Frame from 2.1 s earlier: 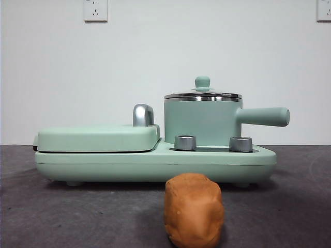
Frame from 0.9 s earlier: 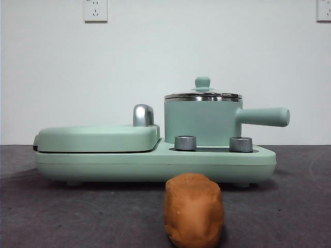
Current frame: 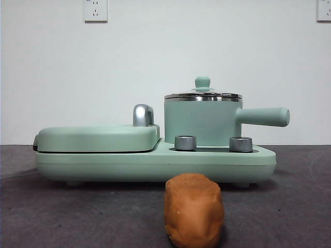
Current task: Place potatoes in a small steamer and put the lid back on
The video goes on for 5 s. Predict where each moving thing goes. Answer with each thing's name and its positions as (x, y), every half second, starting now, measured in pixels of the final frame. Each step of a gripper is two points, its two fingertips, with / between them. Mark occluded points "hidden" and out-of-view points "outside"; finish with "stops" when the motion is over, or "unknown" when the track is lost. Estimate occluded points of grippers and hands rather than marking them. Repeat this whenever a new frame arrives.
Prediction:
glass lid with green knob: (203, 92) (203, 92) (203, 92) (203, 92) (203, 92) (203, 92) (203, 92) (203, 92) (203, 92) (199, 63) (178, 48)
left gripper: outside outside (113, 23)/(137, 0) (163, 52)/(192, 29) (187, 68)/(216, 57) (190, 75)/(219, 67) (194, 87)/(219, 83) (200, 87)/(212, 85) (200, 87)/(212, 85) (196, 55)/(208, 51) (176, 38)/(189, 34)

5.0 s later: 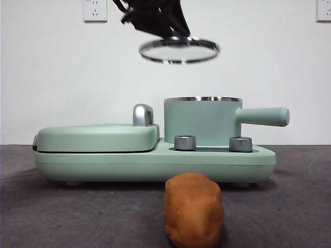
glass lid with green knob: (179, 50) (154, 18) (137, 21) (130, 24) (120, 27) (118, 29) (118, 29) (124, 28) (139, 30) (173, 50) (194, 62)
orange-brown potato: (194, 211) (194, 211) (193, 211) (185, 196) (193, 90) (207, 84) hidden hidden hidden hidden hidden
left gripper: (177, 39)/(190, 35) (153, 5)/(165, 1) (136, 8)/(148, 4) (128, 10)/(140, 7) (119, 14)/(131, 11) (117, 17)/(130, 13) (117, 16)/(130, 13) (123, 15)/(136, 12) (138, 17)/(151, 14) (171, 40)/(183, 36) (190, 53)/(202, 49)
right gripper: outside (222, 42)/(289, 85) (153, 154)/(231, 169) (155, 209)/(211, 197) (174, 97)/(214, 90) (192, 86)/(219, 86) (194, 77)/(226, 84) outside outside outside outside

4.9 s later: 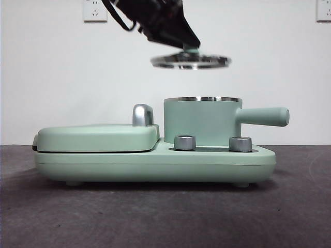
glass lid with green knob: (191, 59) (200, 69) (203, 72) (203, 82) (204, 90) stops
left gripper: (188, 50)/(200, 45) (197, 60)/(209, 56) (199, 63)/(210, 58) (199, 75)/(211, 69) (200, 84)/(212, 80) (200, 86)/(212, 83) (199, 85)/(214, 81) (201, 74)/(220, 65) (169, 28)/(191, 2) outside outside

